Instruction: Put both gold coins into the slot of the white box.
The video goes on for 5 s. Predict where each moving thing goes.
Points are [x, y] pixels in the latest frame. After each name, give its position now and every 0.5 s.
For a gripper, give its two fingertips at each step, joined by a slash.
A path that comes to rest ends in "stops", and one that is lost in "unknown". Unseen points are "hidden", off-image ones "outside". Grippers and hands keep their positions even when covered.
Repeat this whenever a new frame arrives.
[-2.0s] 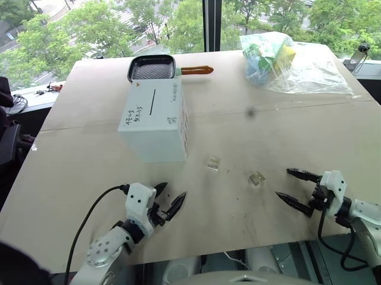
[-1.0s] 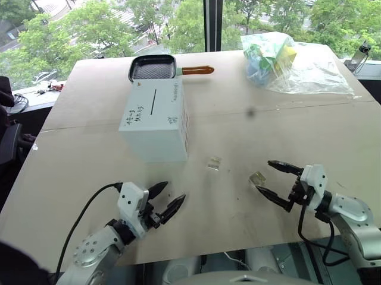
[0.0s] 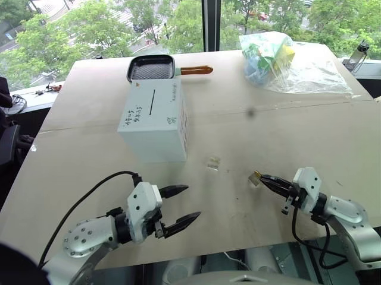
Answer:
gold coin: [258, 175] [252, 179] [249, 181] [249, 181] [249, 181] [249, 181] [241, 173] [223, 156] [209, 143] stops
left gripper: [189, 186]/[201, 212] [194, 177]/[207, 198] [193, 180]/[206, 199] [189, 187]/[202, 206] [187, 189]/[200, 208] [187, 188]/[200, 207] [189, 179]/[202, 198] [197, 152]/[205, 165] [201, 142]/[203, 149] [199, 141]/[201, 144] [199, 139]/[201, 143]
right gripper: [260, 175]/[259, 178] [256, 169]/[255, 172] [253, 170]/[250, 180] [248, 168]/[248, 186] [246, 171]/[248, 188] [245, 178]/[246, 182] [239, 171]/[239, 173] [224, 150]/[224, 154] [212, 137]/[210, 140] stops

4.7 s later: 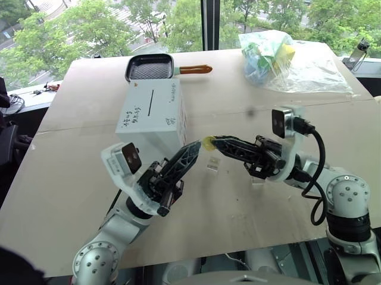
gold coin: [209, 143] [209, 143] [208, 145] [206, 148] [179, 107] [155, 69] hidden hidden hidden hidden hidden
left gripper: [199, 140]/[201, 142] [198, 138]/[200, 143] [200, 139]/[201, 144] [203, 143]/[205, 145] [177, 101]/[178, 103] [152, 71]/[155, 72] [151, 92]/[154, 93] [147, 98]/[150, 98] [139, 100]/[156, 99] [143, 118]/[177, 125] [163, 152]/[187, 173]
right gripper: [213, 137]/[211, 141] [213, 138]/[211, 141] [212, 139]/[210, 143] [209, 142]/[207, 146] [225, 122]/[220, 136] [239, 102]/[232, 126] [238, 96]/[233, 123] [240, 96]/[235, 122] [240, 97]/[234, 123] [235, 108]/[230, 133] [224, 129]/[219, 149]

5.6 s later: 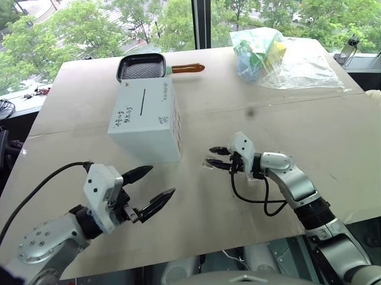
gold coin: [209, 159] [204, 148] [197, 133] [195, 130] [195, 130] [174, 95] hidden hidden hidden hidden hidden
left gripper: [153, 166]/[175, 188] [154, 151]/[177, 168] [173, 128]/[181, 134] [188, 125]/[191, 128] [192, 126]/[193, 128] [171, 90]/[173, 92] [142, 78]/[145, 79] [139, 89]/[142, 89] [140, 93]/[143, 93] [147, 109]/[159, 115] [155, 128]/[179, 141]
right gripper: [209, 150]/[205, 159] [203, 145]/[202, 148] [198, 129]/[195, 133] [196, 125]/[194, 129] [196, 126]/[195, 129] [213, 122]/[208, 134] [223, 95]/[216, 118] [222, 89]/[215, 114] [224, 90]/[217, 114] [239, 103]/[231, 125] [256, 120]/[248, 139]

